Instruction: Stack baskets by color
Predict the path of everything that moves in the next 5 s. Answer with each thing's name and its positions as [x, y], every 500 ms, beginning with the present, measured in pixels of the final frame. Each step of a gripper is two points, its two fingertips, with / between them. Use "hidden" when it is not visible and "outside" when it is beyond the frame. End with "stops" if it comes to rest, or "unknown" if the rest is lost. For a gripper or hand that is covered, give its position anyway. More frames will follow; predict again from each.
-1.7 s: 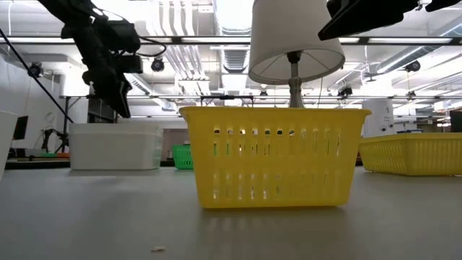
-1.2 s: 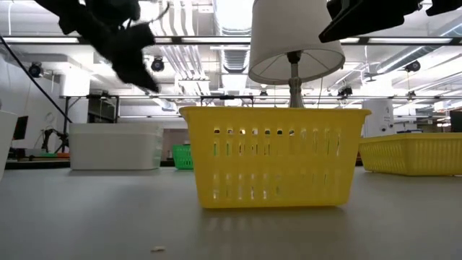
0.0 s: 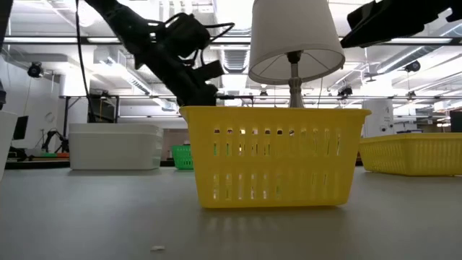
green slotted basket: [200, 157] [200, 157] [199, 156] [196, 155] [185, 124] [175, 81] [183, 66] [189, 58] [201, 52] [219, 62] [248, 84]
robot's left gripper: [219, 125]/[222, 126] [219, 135]/[222, 137] [223, 146]/[226, 148] [223, 152]/[224, 152] [214, 115]/[214, 115] [195, 60]/[194, 60] [199, 37]/[199, 37] [200, 22]/[200, 22] [206, 19]/[202, 16] [218, 2]/outside outside
robot's right gripper: [347, 41]/[344, 42] [358, 41]/[355, 43] [361, 38]/[358, 39] [361, 38]/[358, 39] [357, 31]/[354, 34] outside/[308, 9] outside/[245, 8] [233, 34]/[220, 39] [232, 41]/[231, 41] [239, 46]/[239, 46] [251, 82]/[251, 82]

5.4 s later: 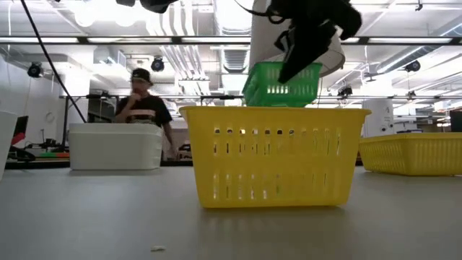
green slotted basket: [282, 89] [289, 109] [296, 130] [303, 150] stops
robot's left gripper: outside outside outside outside outside [186, 0]/outside outside outside [223, 28]/[217, 11] [242, 26]/[237, 3] outside
robot's right gripper: [281, 80]/[281, 80] [294, 88]/[294, 88] [295, 118]/[295, 118] [297, 129]/[295, 127] [299, 105]/[298, 105] [290, 42]/[289, 43] [297, 51]/[297, 51] [299, 46]/[299, 46] [282, 50]/[282, 50] [281, 38]/[281, 38] [325, 17]/[325, 17]

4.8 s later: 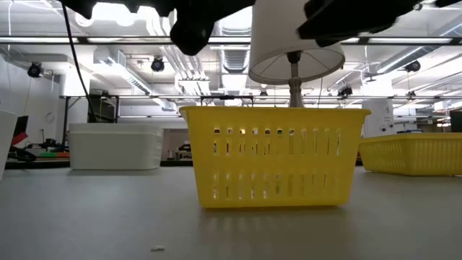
yellow slotted basket: [274, 157] [274, 157] [274, 157] [274, 157] [274, 157] [274, 157] [275, 157] [278, 149] [290, 118] [302, 115] [302, 118]
robot's left gripper: outside outside [284, 33]/[290, 2] [277, 67]/[283, 47] [274, 77]/[281, 62] [291, 42]/[295, 5] [268, 120]/[271, 97] [261, 118]/[261, 117] [279, 81]/[279, 81] [295, 75]/[295, 75] [296, 75]/[296, 74]
robot's right gripper: [298, 34]/[298, 35] [336, 8]/[335, 9] outside outside outside outside outside outside outside [322, 12]/[311, 27] [321, 95]/[311, 100]

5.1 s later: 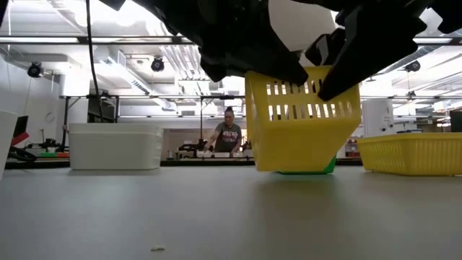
yellow slotted basket: [302, 118] [296, 110] [335, 108] [374, 106] [406, 105] [410, 109] [415, 122] [417, 129] [417, 134] [417, 141] [417, 148]
robot's left gripper: [296, 75]/[296, 75] [296, 52]/[300, 44] outside outside outside outside outside outside outside outside outside
robot's right gripper: [320, 97]/[312, 100] [321, 99]/[321, 99] [355, 87]/[355, 87] [403, 76]/[403, 76] [431, 92]/[431, 92] [430, 92]/[430, 92] [432, 93]/[427, 94] [428, 75]/[425, 76] [415, 83]/[415, 83] [407, 86]/[407, 86] [408, 101]/[408, 101]

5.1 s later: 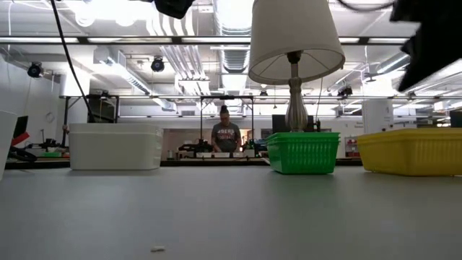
white bin with raised handles: [4, 144] [4, 144] [4, 144] [4, 144] [4, 144] [4, 144] [4, 144] [20, 146] [47, 149] [74, 152] [79, 153]
robot's left gripper: outside [204, 56]/[208, 45] [7, 53]/[6, 45] outside outside outside outside outside [20, 126]/[20, 126] [93, 80]/[93, 80] [69, 77]/[69, 77]
robot's right gripper: [404, 93]/[404, 93] outside outside [352, 6]/[352, 6] [352, 7]/[352, 7] [351, 3]/[351, 3] stops

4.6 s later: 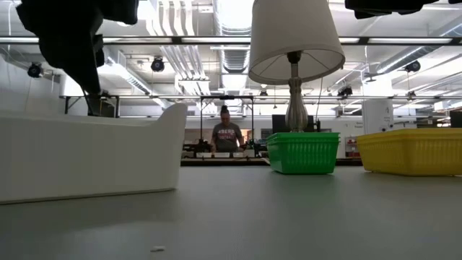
white bin with raised handles: [79, 153] [79, 153] [79, 153] [79, 153] [94, 118] [112, 75] [118, 80] [120, 95] [125, 96] [103, 130] [89, 147]
robot's left gripper: [93, 87]/[93, 87] [59, 82]/[59, 82] [79, 80]/[78, 70] [88, 148]/[87, 140] [70, 92]/[70, 92] [113, 43]/[113, 43] [113, 77]/[113, 77] [118, 84]/[118, 84] [122, 77]/[122, 77] [64, 124]/[64, 124] [70, 125]/[58, 125]
robot's right gripper: [350, 3]/[349, 3] [350, 3]/[350, 3] [352, 11]/[352, 11] [352, 10]/[351, 10] [352, 10]/[352, 10] [361, 18]/[361, 18] [362, 23]/[362, 23] stops

